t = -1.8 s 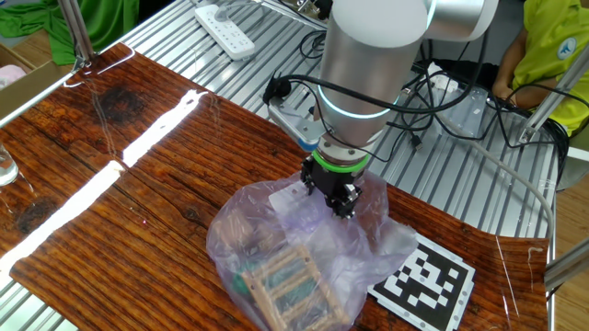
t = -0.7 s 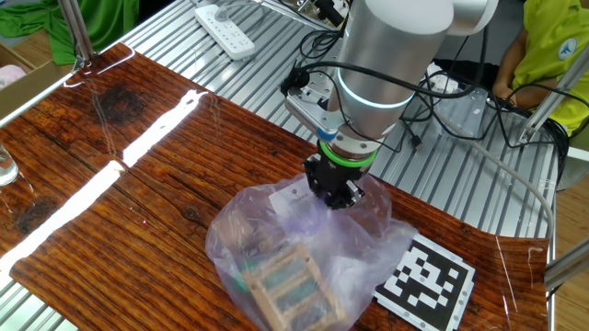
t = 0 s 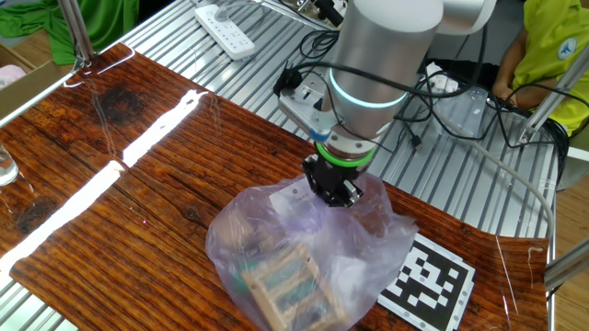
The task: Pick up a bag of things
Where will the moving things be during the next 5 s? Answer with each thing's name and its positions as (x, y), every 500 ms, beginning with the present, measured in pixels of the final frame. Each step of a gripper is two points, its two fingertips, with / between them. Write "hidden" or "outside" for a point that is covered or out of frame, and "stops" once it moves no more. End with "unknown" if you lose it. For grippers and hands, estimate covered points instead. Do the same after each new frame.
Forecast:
purple plastic bag of items: (304, 254) (304, 253) (303, 254) (302, 253) (302, 252) (302, 250) (302, 248) (302, 245) (302, 241) (300, 235) (298, 229)
black robot gripper: (319, 200)/(323, 203) (319, 203)/(322, 205) (313, 208)/(316, 210) (306, 205)/(310, 208) (303, 200)/(307, 203) (301, 193)/(304, 195) (298, 186)/(302, 188) (296, 178)/(300, 180) (294, 171)/(298, 173) (289, 163)/(293, 165) (284, 155)/(288, 157)

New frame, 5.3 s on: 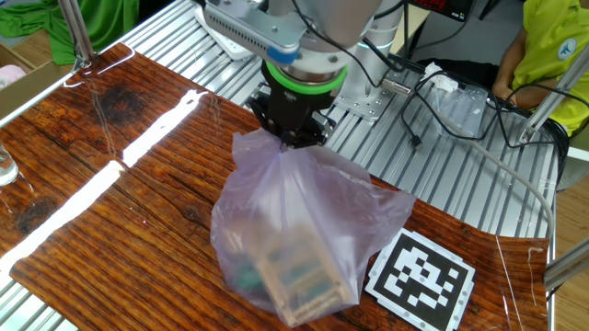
purple plastic bag of items: (296, 225) (295, 220) (294, 215) (293, 210) (289, 202) (286, 196) (281, 188) (279, 184) stops
black robot gripper: (281, 151)/(285, 153) (278, 143)/(283, 145) (276, 136)/(281, 138) (274, 128)/(278, 130) (272, 118)/(277, 120) (271, 110)/(275, 112) (269, 100)/(273, 102) (268, 96)/(272, 97) stops

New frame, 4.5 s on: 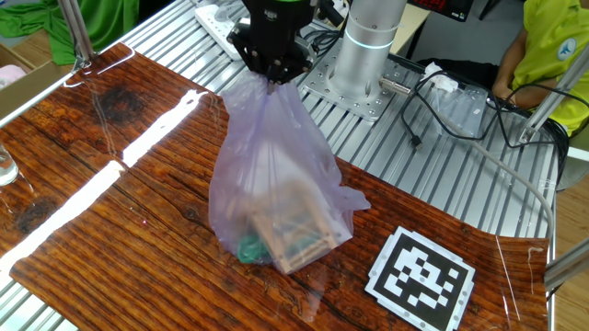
purple plastic bag of items: (279, 182) (277, 182) (276, 182) (276, 180) (275, 180) (275, 180) (276, 180) (279, 178) (278, 174) (277, 169) (278, 163)
black robot gripper: (268, 93)/(272, 95) (268, 93)/(272, 95) (267, 93)/(271, 95) (267, 93)/(271, 95) (268, 93)/(272, 95) (268, 93)/(272, 95) (268, 88)/(272, 90) (267, 77)/(271, 79) (266, 65)/(271, 67) (265, 55)/(271, 56) (267, 46)/(273, 48)

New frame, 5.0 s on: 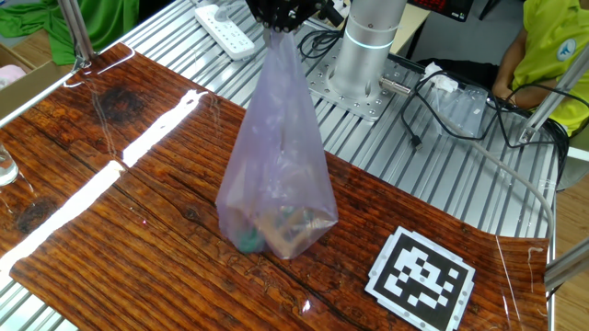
purple plastic bag of items: (278, 163) (278, 154) (276, 143) (279, 137) (282, 131) (284, 123) (279, 130) stops
black robot gripper: (267, 46)/(273, 48) (269, 31)/(276, 33) (271, 17)/(280, 19) (274, 11)/(283, 13) (277, 5)/(285, 7) (279, 1)/(287, 3) (278, 7)/(286, 9) (277, 10)/(285, 12) (277, 7)/(286, 9) stops

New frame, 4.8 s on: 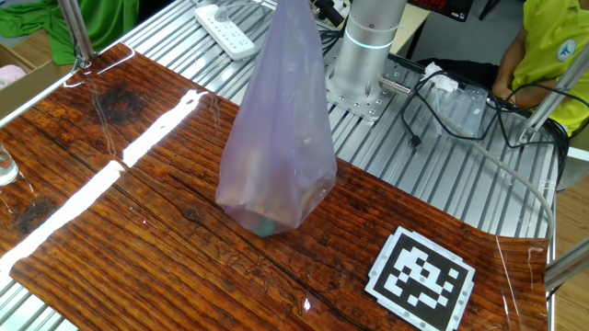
purple plastic bag of items: (281, 131) (281, 131) (282, 130) (292, 134) (306, 140) (304, 143) (299, 147) (295, 153) (291, 160) (286, 166) (279, 169)
black robot gripper: (278, 3)/(286, 5) (279, 3)/(289, 5) (281, 3)/(291, 5) (274, 2)/(303, 6) (265, 0)/(317, 8) (262, 1)/(322, 13) (260, 2)/(323, 19) (259, 11)/(323, 29) (257, 23)/(321, 43) (254, 39)/(315, 60) (253, 55)/(311, 77)

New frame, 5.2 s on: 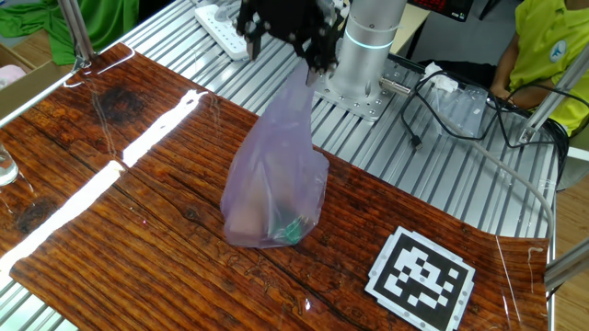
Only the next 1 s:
black robot gripper: (253, 61)/(310, 84) (254, 76)/(308, 100) (253, 82)/(306, 107)

